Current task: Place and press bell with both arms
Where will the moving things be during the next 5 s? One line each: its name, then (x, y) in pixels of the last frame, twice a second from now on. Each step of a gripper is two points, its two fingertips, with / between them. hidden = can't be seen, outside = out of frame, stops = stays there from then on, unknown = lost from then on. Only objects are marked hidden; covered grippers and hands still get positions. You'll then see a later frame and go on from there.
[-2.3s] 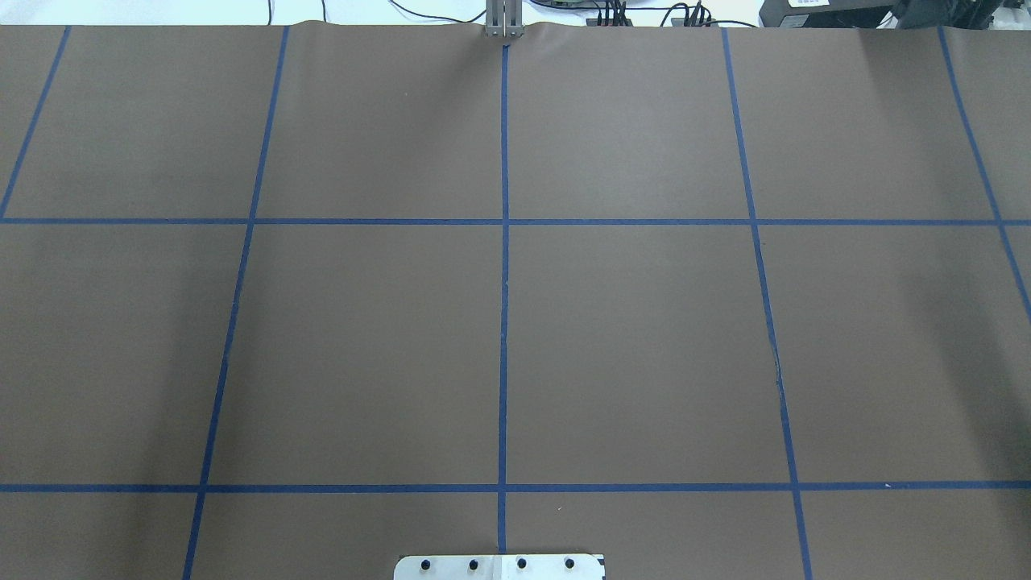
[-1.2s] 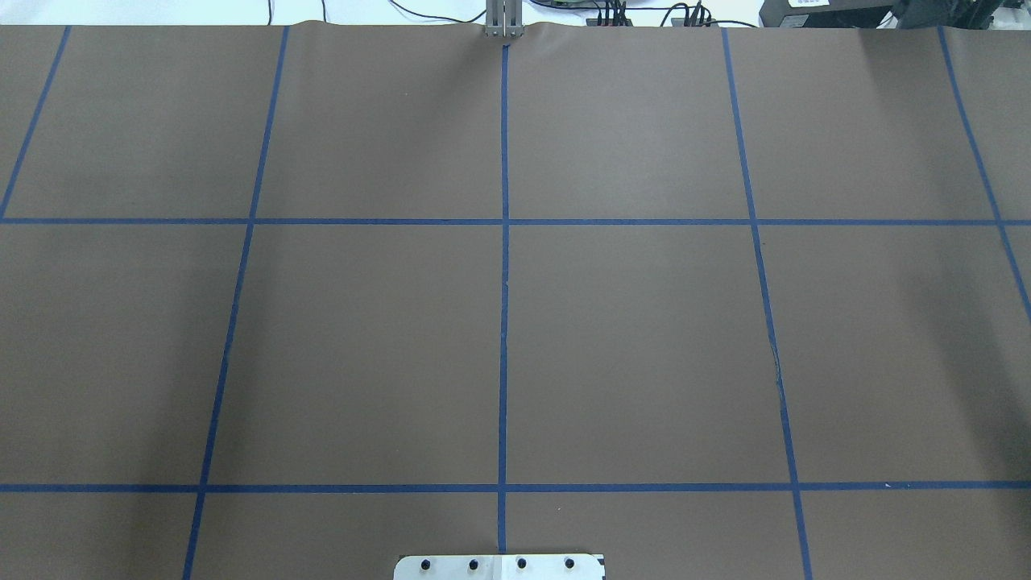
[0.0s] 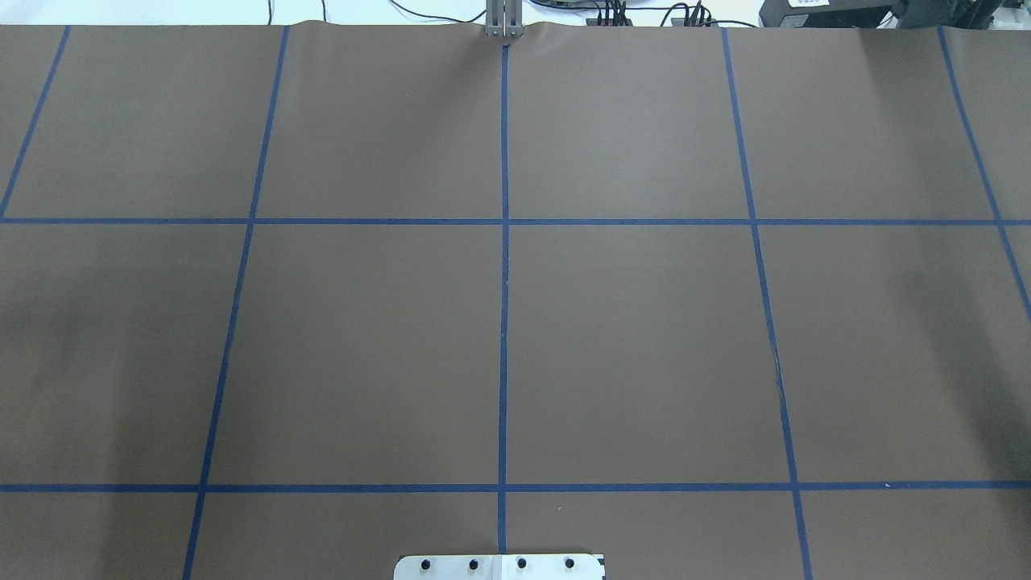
light blue call bell: hidden hidden hidden hidden hidden hidden hidden hidden hidden (117, 369) (286, 295)
robot's left gripper: outside outside outside outside outside outside outside outside outside (96, 371)/(140, 382) (264, 293)/(312, 297)

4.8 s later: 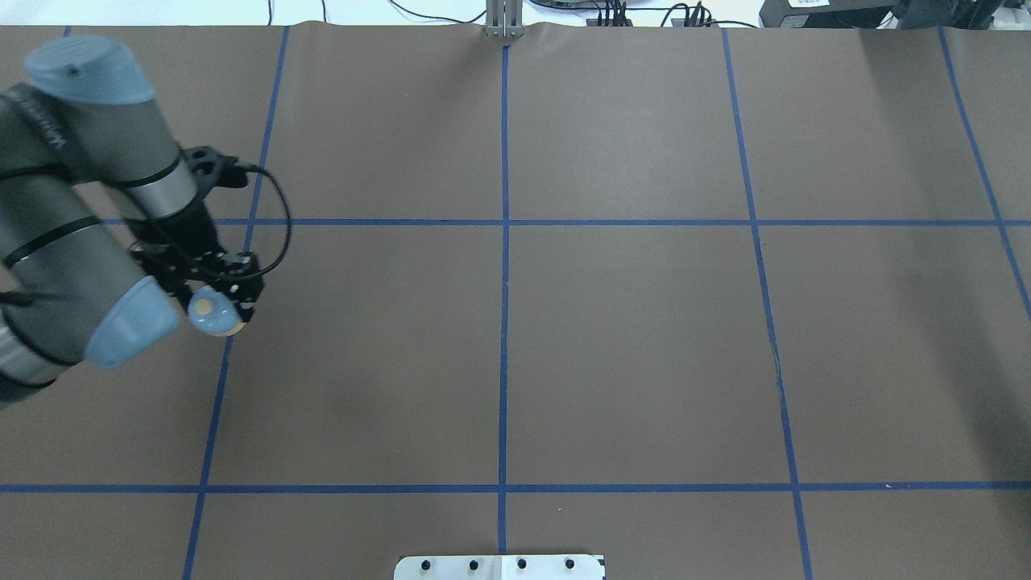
light blue call bell: (216, 311) (391, 272) (475, 255) (499, 262) hidden hidden (506, 269) stops
robot's left gripper: (192, 317)/(239, 324) (369, 273)/(417, 274) (461, 257)/(504, 255) (482, 267)/(524, 265) (485, 273)/(538, 271) (474, 236)/(533, 233) (404, 181)/(464, 178) (239, 171)/(296, 181) (28, 181)/(85, 204) outside outside
robot's right gripper: outside outside outside outside outside outside (1012, 179)/outside (907, 166)/(962, 150) (747, 179)/(805, 168) (588, 207)/(655, 201) (495, 228)/(561, 223)

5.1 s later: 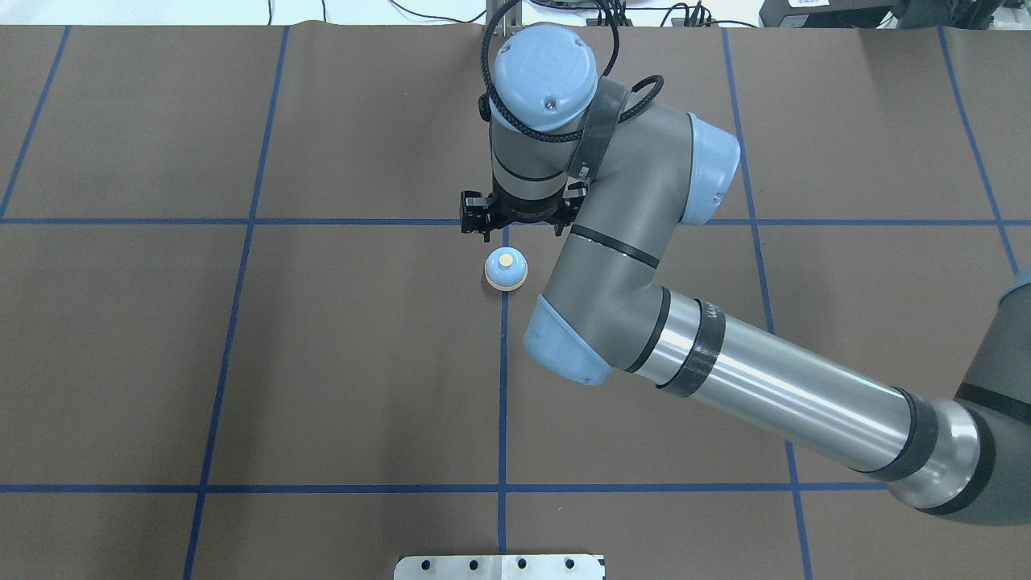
robot's right gripper: (491, 232)/(556, 227) (498, 250)/(524, 247) (506, 249)/(506, 249) (508, 256)/(508, 256) (508, 259)/(508, 259) (501, 256)/(501, 256) (504, 214)/(506, 214) (583, 165)/(624, 159) (749, 128)/(806, 114) (949, 154)/(1001, 132) outside

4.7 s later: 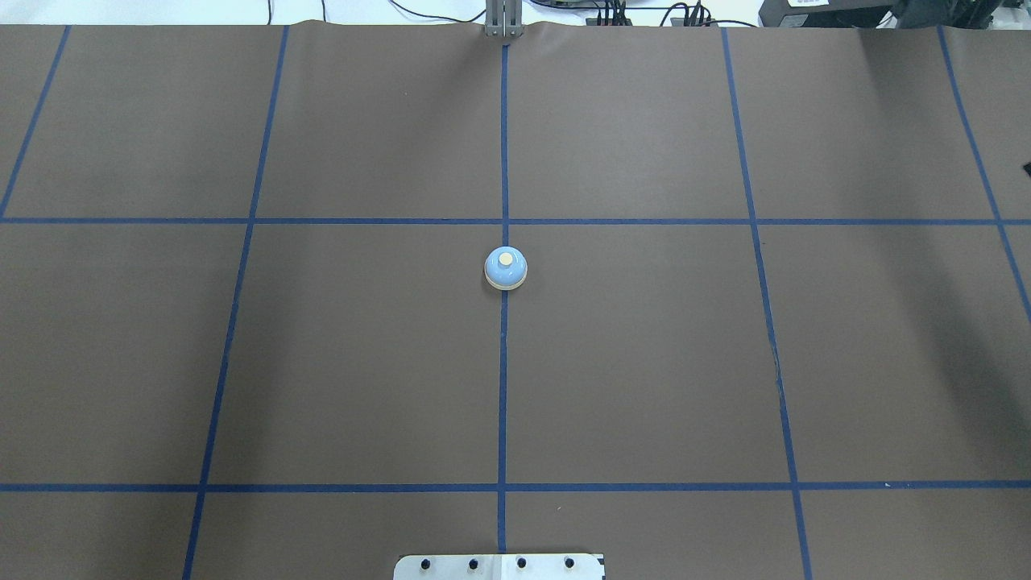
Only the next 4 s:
robot's right gripper: (1022, 171)/outside outside outside outside stops

